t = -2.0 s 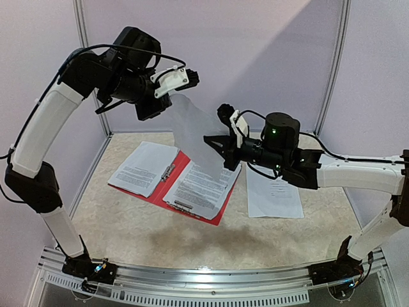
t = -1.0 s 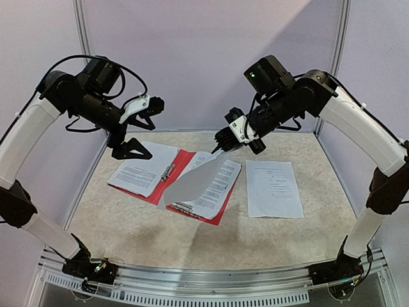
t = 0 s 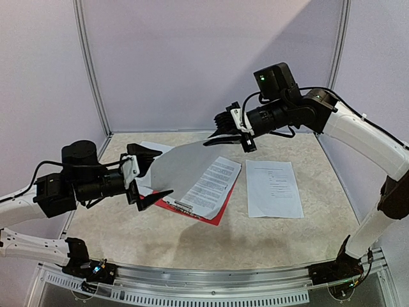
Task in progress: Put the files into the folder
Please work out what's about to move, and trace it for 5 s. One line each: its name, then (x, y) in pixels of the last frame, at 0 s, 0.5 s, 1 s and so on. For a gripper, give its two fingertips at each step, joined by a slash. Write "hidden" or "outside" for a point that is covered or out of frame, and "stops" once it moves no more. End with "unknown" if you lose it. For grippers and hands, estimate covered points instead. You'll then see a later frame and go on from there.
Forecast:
white sheet with a paragraph of text: (185, 165) (183, 137) (180, 110) (179, 96) (180, 99) (182, 97) (198, 119) (209, 161) (190, 183) (183, 176) (182, 134)
robot's left gripper: (162, 153)/(173, 191) (166, 165)/(166, 165) (143, 111)/(143, 111) (147, 91)/(147, 91) (148, 89)/(148, 89) (150, 91)/(150, 91) (153, 134)/(146, 167) (158, 141)/(145, 182) (167, 155)/(161, 182) (170, 172)/(169, 184) (162, 141)/(162, 141)
robot's right gripper: (205, 143)/(205, 143) (206, 141)/(203, 131) (215, 132)/(228, 121) (207, 100)/(215, 116) (193, 99)/(196, 121) (187, 95)/(188, 106) (202, 118)/(202, 118) (223, 175)/(223, 175) (222, 168)/(222, 168) (218, 160)/(218, 160) (225, 144)/(232, 105)

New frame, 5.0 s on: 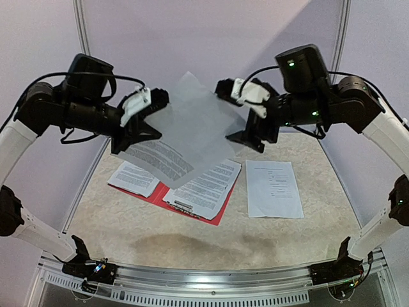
white sheet with a paragraph of text: (182, 131) (168, 83) (169, 76) (182, 96) (199, 123) (204, 153) (205, 171) (204, 177) (204, 182) stops
robot's left gripper: (160, 136)/(160, 136) (139, 97)/(139, 97) (140, 87)/(140, 87) (137, 82)/(146, 107) (108, 147)/(120, 167) (110, 191)/(121, 207) (114, 192)/(127, 206) (115, 191)/(128, 206) (115, 191)/(128, 205) (115, 190)/(128, 204) (116, 187)/(129, 201)
robot's right gripper: (228, 138)/(238, 100) (228, 110)/(240, 79) (207, 92)/(206, 87) (208, 89)/(208, 89) (220, 125)/(220, 125) (221, 156)/(221, 156) (221, 165)/(221, 165) (217, 175)/(217, 175) (218, 178)/(218, 178) (218, 179)/(218, 179) (219, 180)/(226, 186)

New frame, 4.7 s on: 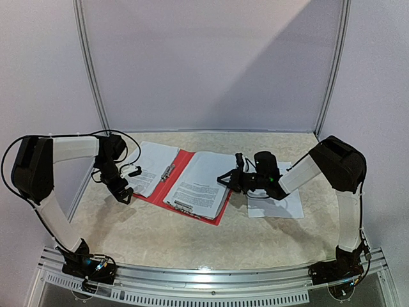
white sheet with a short printed list: (273, 189) (273, 189) (273, 189) (273, 189) (273, 189) (273, 189) (273, 189) (276, 186) (276, 169) (241, 155) (209, 168)
robot's left gripper: (115, 189)/(128, 203) (116, 185)/(129, 199) (115, 181)/(128, 195) (156, 155)/(162, 176) (233, 167)/(229, 192) (248, 170)/(243, 193) (249, 169)/(244, 193) (250, 169)/(245, 194) (251, 146)/(246, 176) (170, 93)/(163, 143) (172, 149)/(167, 174)
robot's right gripper: (218, 180)/(220, 182) (218, 175)/(231, 182) (238, 166)/(256, 170) (289, 172)/(305, 181) (289, 173)/(300, 183) (289, 172)/(299, 182) (287, 171)/(294, 183) (288, 181)/(289, 184) (286, 145)/(286, 145) (245, 156)/(245, 156) (221, 168)/(221, 168)

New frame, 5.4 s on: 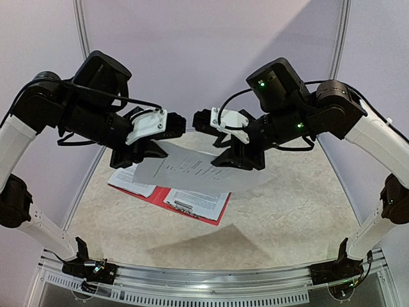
white sheet with a short printed list: (198, 170) (181, 114) (145, 91) (140, 75) (143, 75) (144, 75) (153, 76) (168, 90) (184, 127) (197, 161) (199, 173)
robot's left gripper: (165, 153)/(164, 153) (143, 96)/(143, 96) (125, 83)/(125, 83) (123, 64)/(124, 64) (127, 61)/(127, 61) (133, 66)/(133, 66) (140, 64)/(140, 64) (135, 77)/(144, 72) (111, 125)/(130, 137) (118, 175)/(133, 190) (120, 172)/(136, 187)
robot's right gripper: (214, 162)/(216, 145) (246, 106)/(263, 101) (200, 119)/(213, 126) (160, 98)/(164, 112) (155, 89)/(154, 106) (164, 83)/(160, 95) (164, 86)/(160, 97) (170, 105)/(170, 105) (196, 129)/(196, 129) (202, 163)/(202, 163) (209, 177)/(209, 177)

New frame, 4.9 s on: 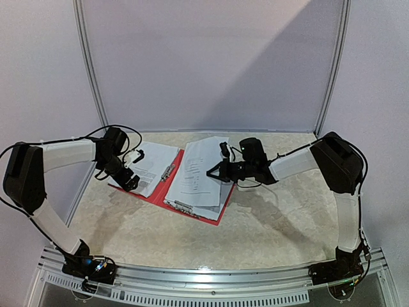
white sheet with a short printed list: (199, 173) (200, 176) (200, 178) (201, 180) (201, 182) stops
robot's left gripper: (120, 172)/(135, 187) (120, 172)/(136, 186) (121, 172)/(136, 186) (121, 172)/(136, 186) (121, 172)/(136, 186) (121, 172)/(137, 186) (121, 169)/(135, 184) (144, 152)/(151, 163) (166, 157)/(170, 167) (173, 156)/(177, 166) (174, 156)/(178, 167)
robot's right gripper: (207, 174)/(207, 174) (207, 178)/(207, 178) (209, 182)/(209, 182) (210, 182)/(210, 182) (210, 183)/(211, 184) (210, 182)/(219, 186) (228, 183)/(242, 184) (242, 169)/(243, 169) (241, 177)/(241, 177) stops

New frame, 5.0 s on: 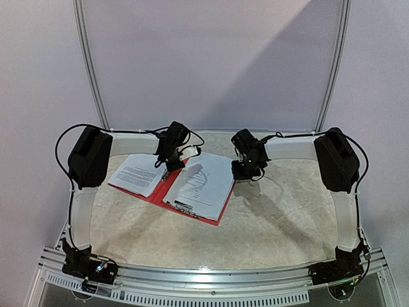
robot's left gripper: (174, 156)/(178, 167) (178, 159)/(181, 170) (178, 159)/(181, 169) (175, 151)/(179, 162) (157, 167)/(159, 179) (150, 187)/(152, 199) (151, 188)/(154, 199) (149, 186)/(152, 197) (147, 187)/(150, 198) (147, 191)/(150, 202) (147, 191)/(150, 202)
robot's right gripper: (238, 177)/(238, 177) (235, 178)/(235, 178) (235, 178)/(235, 178) (236, 163)/(236, 163) (232, 145)/(232, 145) (222, 158)/(222, 158) (222, 157)/(223, 157) (222, 128)/(227, 129) (194, 179)/(204, 181) (191, 203)/(199, 205) (192, 209)/(196, 210)

